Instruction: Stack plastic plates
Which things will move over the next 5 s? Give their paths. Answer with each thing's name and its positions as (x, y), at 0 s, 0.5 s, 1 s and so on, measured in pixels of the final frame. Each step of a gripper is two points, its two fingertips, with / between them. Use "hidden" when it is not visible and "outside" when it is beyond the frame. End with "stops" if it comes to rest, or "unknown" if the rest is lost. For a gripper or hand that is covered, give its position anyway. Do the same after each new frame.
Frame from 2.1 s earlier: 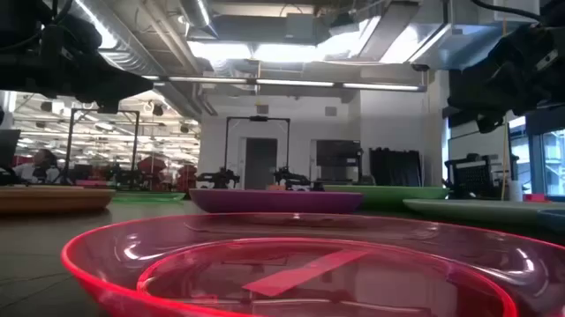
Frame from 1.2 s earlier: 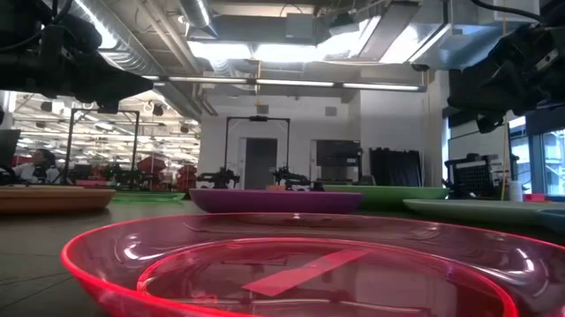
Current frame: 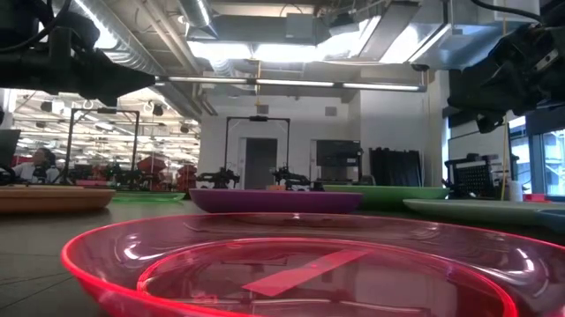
left gripper: (156, 81)/(153, 78) (154, 46)/(150, 43) (165, 51)/(162, 48) (198, 61)/(195, 58) (276, 54)/(272, 50) (349, 78)/(346, 73) (423, 106)/(433, 95) (497, 131)/(527, 112) (521, 188)/(561, 172) (515, 211)/(553, 195) (536, 228)/(561, 211)
right gripper: (448, 102)/(450, 99) (441, 103)/(443, 99) (441, 88)/(444, 84) (445, 37)/(448, 33) (451, 15)/(455, 11) (455, 10)/(459, 6) (455, 10)/(458, 6) (451, 14)/(455, 10) (451, 17)/(455, 12) (451, 20)/(455, 16) (451, 25)/(455, 21)

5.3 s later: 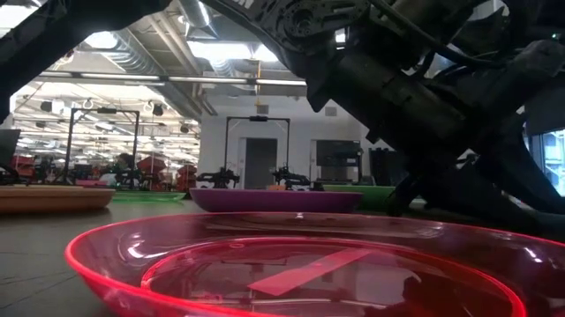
translucent pink plate: (328, 269) (192, 263) stops
blue plate: (554, 220) (530, 232) (526, 217) (519, 110) (505, 110) (495, 159) (496, 173) (494, 193) (493, 203) stops
left gripper: (549, 238)/(563, 220) (563, 234)/(563, 227) (563, 190)/(563, 183) (511, 102)/(515, 95) (454, 102)/(458, 96) (419, 142)/(424, 135) (419, 154)/(430, 143) (404, 151)/(416, 143) (386, 169)/(394, 165) (376, 189)/(381, 183) (370, 195)/(374, 190)
right gripper: (451, 28)/(455, 24) (451, 28)/(455, 24) (451, 22)/(455, 18) (451, 11)/(455, 8) (450, 4)/(453, 2) (448, 1)/(451, 0) (446, 1)/(449, 0) (445, 2)/(448, 0) stops

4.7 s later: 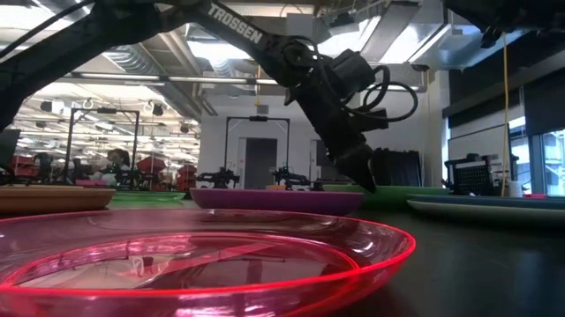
opaque green plate: (385, 197) (380, 196) (375, 185) (449, 163) (501, 160) (492, 177) (491, 186) stops
left gripper: (373, 192)/(378, 185) (368, 197)/(371, 193) (378, 187)/(380, 182) (440, 161)/(442, 156) (505, 154)/(508, 148) (495, 165)/(499, 159) (429, 132)/(433, 127) (334, 85)/(338, 80) (271, 114)/(276, 108) (250, 74)/(254, 69) (226, 66)/(230, 60)
right gripper: (443, 5)/(447, 2) (442, 6)/(446, 3) (442, 6)/(446, 3) (442, 6)/(446, 3) (442, 6)/(446, 3) (442, 7)/(446, 3) (440, 9)/(443, 5) (433, 16)/(436, 11) (366, 52)/(371, 48) (321, 88)/(328, 89) (310, 121)/(315, 126)

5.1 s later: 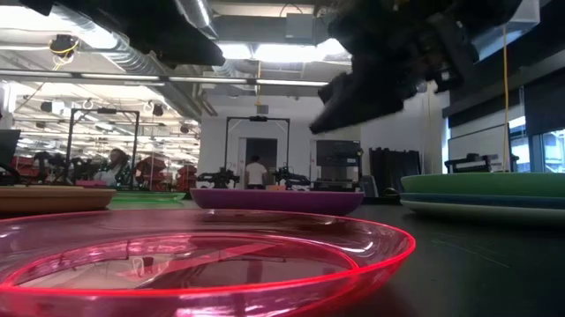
purple plate: (276, 202) (276, 202) (276, 202) (287, 188) (297, 175) (320, 165) (393, 166) (467, 167) hidden hidden hidden
right gripper: (310, 128)/(314, 133) (322, 173)/(351, 172) (320, 195)/(343, 197) (323, 184)/(339, 188) (326, 172)/(336, 178) (344, 162)/(349, 171) (420, 164)/(426, 171) (496, 165)/(502, 172) (503, 153)/(516, 156) (493, 170)/(516, 170) (492, 189)/(511, 189)

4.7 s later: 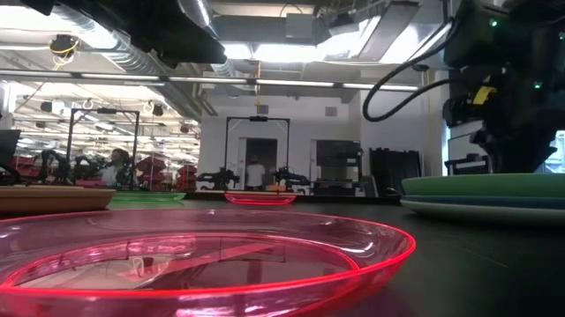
blue plate: (490, 203) (482, 203) (446, 203) (391, 202) (366, 201) (342, 201) stops
pale grey-green plate: (490, 212) (482, 213) (446, 214) (391, 212) (366, 211) (341, 210) stops
opaque green plate: (491, 186) (478, 186) (433, 185) (373, 183) (353, 183) (334, 183) stops
left gripper: (223, 64)/(226, 58) (223, 64)/(226, 58) (223, 64)/(226, 58) (223, 64)/(226, 58) (223, 64)/(226, 58) (223, 64)/(226, 58) (228, 52)/(232, 44) (254, 63)/(257, 51) (152, 122)/(159, 116) (98, 173)/(102, 166) (75, 206)/(76, 196)
right gripper: (496, 187)/(523, 187) (480, 189)/(495, 189) (423, 187)/(437, 187) (376, 186)/(390, 186) (369, 184)/(386, 184) (362, 182)/(381, 182) (352, 101)/(361, 102) (363, 33)/(368, 37) (366, 26)/(371, 30) stops

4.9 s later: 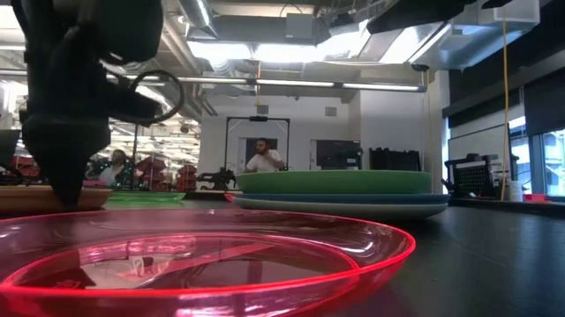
orange plate: (47, 200) (87, 181) (127, 162) (226, 125) (336, 88) (330, 106) (317, 129) (309, 137) hidden hidden hidden
left gripper: (70, 210)/(71, 201) (98, 187)/(99, 178) (126, 163)/(128, 155) (218, 119)/(220, 112) (324, 77)/(328, 70) (320, 95)/(324, 88) (309, 120)/(313, 114) (303, 128)/(307, 123) (296, 122)/(301, 116) (230, 137)/(234, 132) (180, 169)/(184, 165)
right gripper: (366, 29)/(371, 33) (366, 29)/(371, 33) (366, 29)/(371, 33) (366, 29)/(371, 33) (366, 25)/(371, 29) (364, 6)/(369, 8) stops

